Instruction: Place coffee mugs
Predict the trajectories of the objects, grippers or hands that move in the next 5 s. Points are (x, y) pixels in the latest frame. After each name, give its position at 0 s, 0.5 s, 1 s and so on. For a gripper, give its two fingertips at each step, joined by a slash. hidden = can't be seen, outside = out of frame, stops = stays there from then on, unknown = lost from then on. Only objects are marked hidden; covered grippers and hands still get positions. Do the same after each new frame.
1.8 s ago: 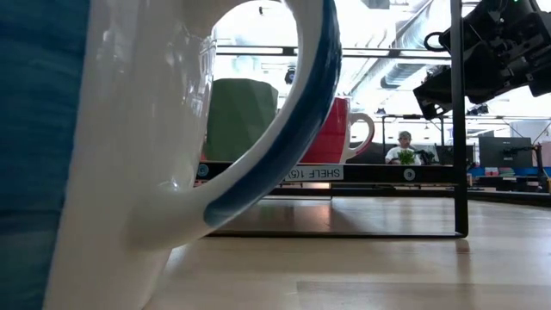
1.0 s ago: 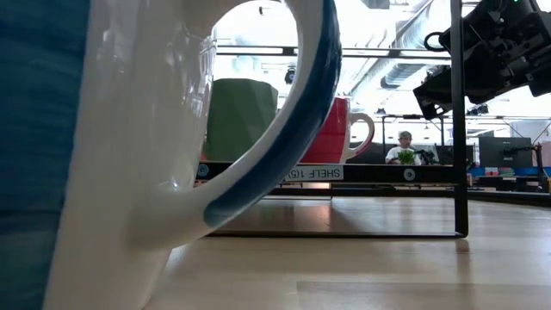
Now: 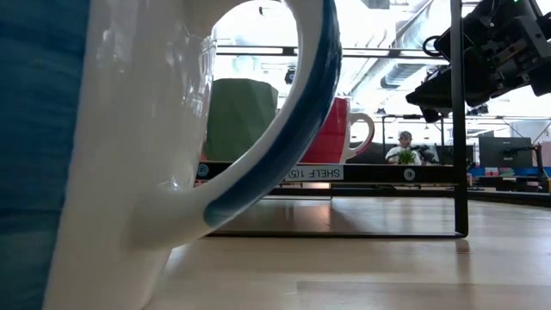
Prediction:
white mug: hidden hidden hidden (179, 69) (178, 72) (177, 75) (188, 73) (206, 68) (220, 71) (226, 84) (226, 88)
robot's left gripper: (152, 43)/(151, 43) (168, 44)/(167, 44) (186, 48)/(185, 47) (197, 53)/(197, 53) (205, 58)/(205, 58) (209, 46)/(209, 45) (224, 61)/(223, 61) (247, 48)/(247, 48) (261, 60)/(261, 60) (274, 75)/(274, 75) (280, 79)/(276, 79)

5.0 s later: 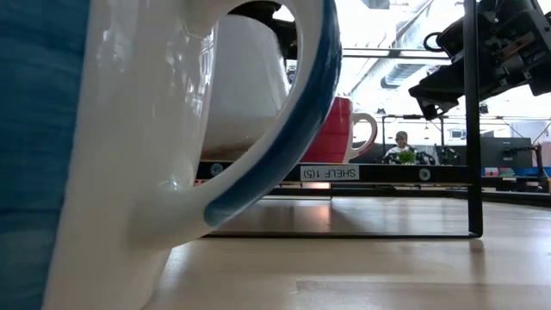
white mug: (226, 88) (232, 96) (231, 98) (226, 97) (231, 98) stops
robot's left gripper: (280, 79)/(276, 79) (293, 74)/(288, 74) (287, 76)/(281, 76) (279, 79)/(274, 78) (288, 71)/(276, 69) (287, 41)/(271, 37) (204, 34)/(189, 27) (144, 32)/(135, 22) (114, 57)/(109, 46) (134, 72)/(129, 57) (120, 71)/(109, 51)
robot's right gripper: (417, 84)/(409, 90) (417, 84)/(410, 90) (417, 85)/(410, 91) (418, 85)/(411, 91) (422, 82)/(414, 89) (423, 83)/(415, 89) (423, 84)/(415, 90) (426, 92)/(418, 98) (424, 93)/(417, 99) (417, 95)/(411, 101) (447, 15)/(436, 26)

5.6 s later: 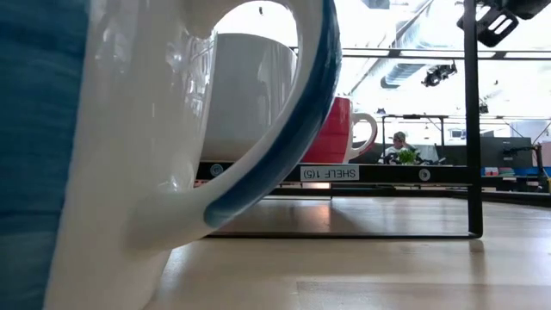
blue floral mug: hidden hidden hidden hidden hidden hidden (498, 121) (419, 111) (387, 100) (356, 108) (354, 112)
robot's right gripper: outside/(510, 2) outside outside outside outside outside (478, 98)/(478, 98) (409, 99)/(409, 99) (376, 88)/(376, 88) (342, 95)/(342, 95) (340, 100)/(340, 100)

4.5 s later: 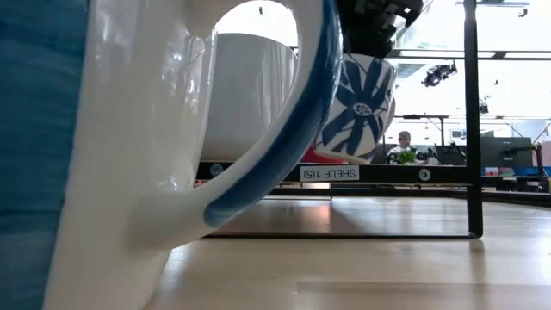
robot's left gripper: (120, 64)/(109, 43) (120, 66)/(109, 45) (120, 66)/(109, 45) (118, 69)/(107, 48) (117, 69)/(106, 48) (117, 70)/(106, 49) (118, 69)/(106, 48) (92, 32)/(72, 4) outside outside outside
robot's right gripper: (342, 95)/(342, 95) (340, 100)/(340, 100) (338, 97)/(338, 97) (338, 102)/(338, 103) (340, 101)/(337, 104) (339, 66)/(336, 71) outside outside outside outside outside

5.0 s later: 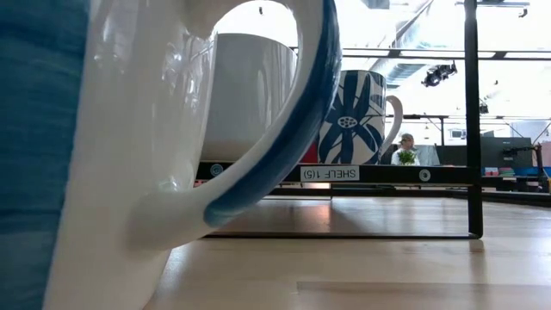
blue and white striped mug: (116, 142) (116, 142) (116, 142) (113, 141) (99, 138) (77, 133) (34, 116) hidden hidden hidden (521, 26)
robot's left gripper: outside outside outside outside (121, 25)/outside (96, 28)/(86, 9) outside outside outside outside outside

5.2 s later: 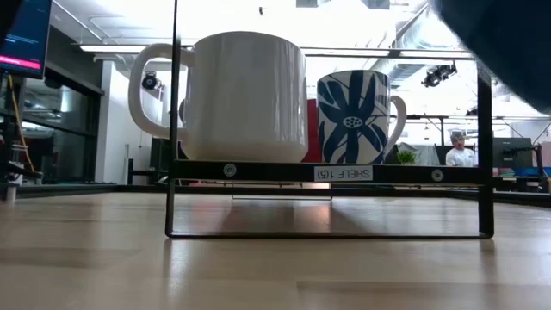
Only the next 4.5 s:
blue and white striped mug: (521, 26) (492, 44) (464, 63) (433, 79) (397, 85) (415, 65) (448, 40) (480, 14) (475, 62) (461, 129)
white mug: (237, 98) (233, 98) (230, 98) (227, 99) (227, 106) (228, 108) stops
blue floral mug: (357, 118) (355, 118) (353, 118) (351, 118) hidden hidden hidden (345, 124) stops
black metal shelf rack: (329, 142) (325, 142) (320, 142) (316, 142) (310, 142) stops
robot's left gripper: outside outside outside outside (363, 25)/(363, 25) outside outside outside outside outside

